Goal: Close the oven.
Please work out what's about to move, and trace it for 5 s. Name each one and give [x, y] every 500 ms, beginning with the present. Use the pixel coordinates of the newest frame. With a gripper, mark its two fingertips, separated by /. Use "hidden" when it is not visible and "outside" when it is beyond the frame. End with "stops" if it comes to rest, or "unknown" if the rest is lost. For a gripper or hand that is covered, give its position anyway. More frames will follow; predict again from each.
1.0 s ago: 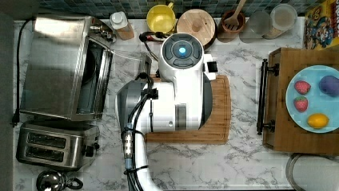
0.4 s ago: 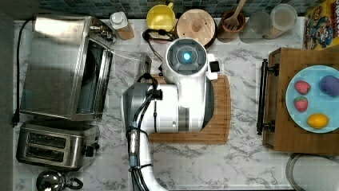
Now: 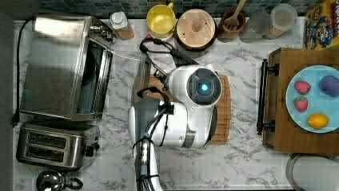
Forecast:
glass toaster oven door: [125, 89] [125, 89] [125, 89] [125, 89] [125, 89] [125, 89] [125, 89] [125, 89] [124, 88] [122, 87] [119, 86]
gripper: [173, 83]/[169, 80] [170, 89]/[166, 87] [161, 90]/[157, 89] [168, 89]/[164, 88] [157, 97]/[154, 96] [149, 96]/[145, 95] [148, 95]/[145, 94] [149, 94]/[145, 92] [146, 92]/[142, 91] [143, 90]/[139, 89] [140, 90]/[136, 89]

